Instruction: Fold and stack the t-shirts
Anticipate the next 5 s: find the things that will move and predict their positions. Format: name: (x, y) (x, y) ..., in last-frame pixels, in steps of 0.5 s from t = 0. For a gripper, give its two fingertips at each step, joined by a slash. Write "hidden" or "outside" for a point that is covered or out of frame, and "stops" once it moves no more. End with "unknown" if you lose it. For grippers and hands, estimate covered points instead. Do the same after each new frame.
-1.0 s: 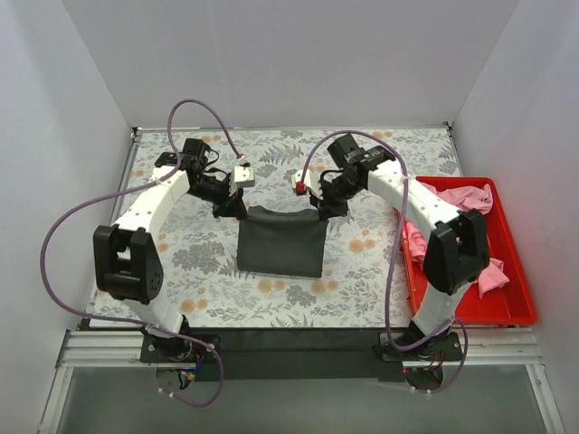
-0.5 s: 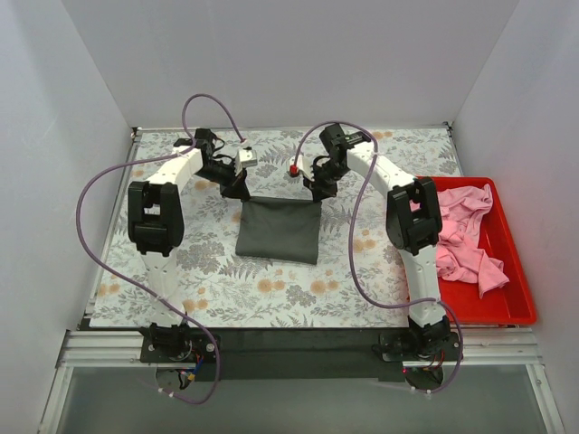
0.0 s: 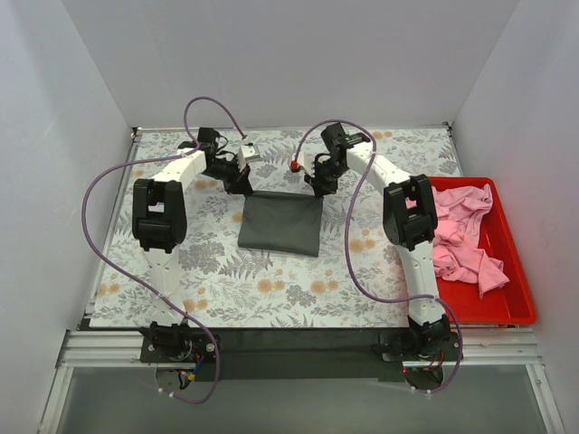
dark grey folded t-shirt: (281, 223) (280, 219) (280, 219) (280, 219) (280, 219) (280, 219) (280, 219) (301, 210) (348, 183) (381, 165) (386, 161)
robot's left gripper: (252, 192)/(253, 193) (226, 172)/(233, 174) (272, 233)/(277, 229) (262, 240)/(265, 233) (242, 209)/(255, 203) (251, 219)/(279, 216) (213, 209)/(241, 199) (189, 206)/(216, 193) stops
robot's right gripper: (316, 196)/(316, 196) (322, 173)/(331, 162) (290, 237)/(296, 237) (301, 244)/(304, 247) (311, 214)/(322, 211) (329, 195)/(352, 184) (268, 227)/(288, 210) (275, 238)/(293, 220) (343, 198)/(361, 183) (367, 181)/(382, 163) (366, 175)/(376, 154)

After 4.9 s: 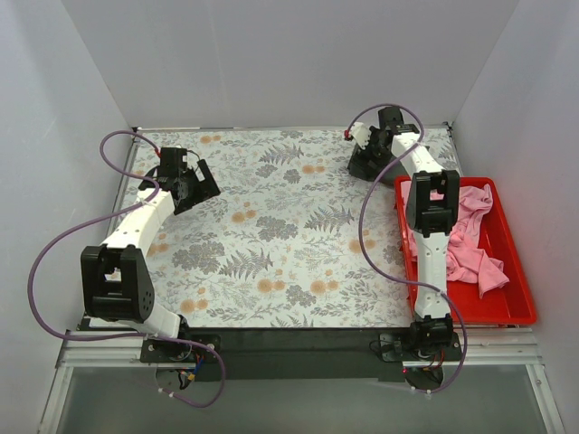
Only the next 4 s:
dark grey folded t-shirt: (386, 161) (384, 161) (382, 161) (384, 160) (403, 156) (411, 155) stops
robot's left gripper: (190, 206)/(217, 193) (191, 207)/(217, 194) (194, 208)/(220, 194) (194, 208)/(220, 194) (192, 208)/(218, 193) (193, 209)/(219, 195) (195, 209)/(221, 194) (199, 186)/(226, 177) (203, 188)/(230, 187)
robot's right gripper: (369, 176)/(381, 155) (363, 177)/(371, 155) (356, 163)/(377, 151) (367, 172)/(392, 167) (392, 174)/(414, 166) (402, 174)/(423, 162) (405, 167)/(425, 155) (406, 106)/(435, 88) (358, 223)/(377, 208)

